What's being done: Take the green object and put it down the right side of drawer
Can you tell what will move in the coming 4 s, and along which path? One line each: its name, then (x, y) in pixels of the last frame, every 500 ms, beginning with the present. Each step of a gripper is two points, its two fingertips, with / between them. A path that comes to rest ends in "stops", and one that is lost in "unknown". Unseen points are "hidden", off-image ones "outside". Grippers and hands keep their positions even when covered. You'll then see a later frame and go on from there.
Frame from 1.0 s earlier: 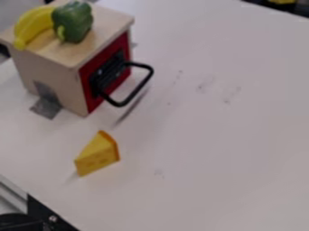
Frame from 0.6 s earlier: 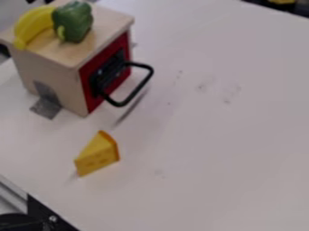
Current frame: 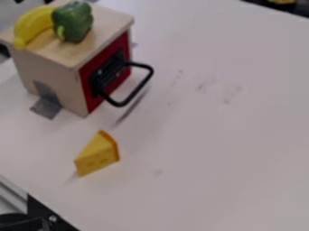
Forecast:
green bell pepper: (72, 22) (72, 22) (72, 22) (79, 22) (108, 24) (137, 26) (178, 54) (189, 75) (197, 76)
black robot gripper: outside outside (49, 0)/(83, 7) (59, 20)/(92, 28) (91, 21)/(120, 32) (122, 23)/(149, 36) (164, 53)/(190, 65) (175, 72)/(200, 84) (183, 70)/(208, 84)

